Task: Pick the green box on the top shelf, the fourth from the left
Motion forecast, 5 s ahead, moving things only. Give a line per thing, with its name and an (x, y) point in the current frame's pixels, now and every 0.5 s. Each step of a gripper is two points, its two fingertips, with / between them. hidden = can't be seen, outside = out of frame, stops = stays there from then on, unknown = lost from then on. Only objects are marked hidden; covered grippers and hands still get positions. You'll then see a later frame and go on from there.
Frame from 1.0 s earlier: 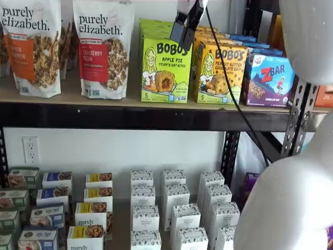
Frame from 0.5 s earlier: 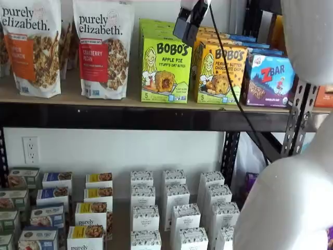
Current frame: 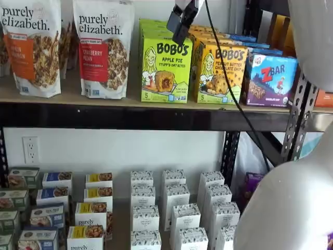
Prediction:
robot gripper: (177, 44)/(171, 30) (172, 41)/(166, 26) (173, 42)/(167, 28) (173, 43)/(168, 30) (174, 46)/(168, 33) (173, 52)/(167, 37) (171, 56)/(166, 39) (170, 58)/(166, 40) (169, 59)/(165, 41) (168, 60)/(165, 43) (168, 60)/(165, 48)

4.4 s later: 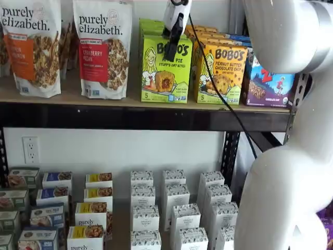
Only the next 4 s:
green Bobo's apple pie box: (166, 69) (166, 69) (166, 69) (166, 69) (166, 68) (167, 66) (171, 66) (175, 66) (180, 66)
robot gripper: (169, 60)/(165, 42) (168, 60)/(165, 47) (167, 60)/(166, 52) (167, 59)/(166, 54) (166, 58)/(165, 53) (167, 57)/(166, 51) (171, 56)/(170, 51) (176, 56)/(175, 51) (181, 56)/(180, 51)

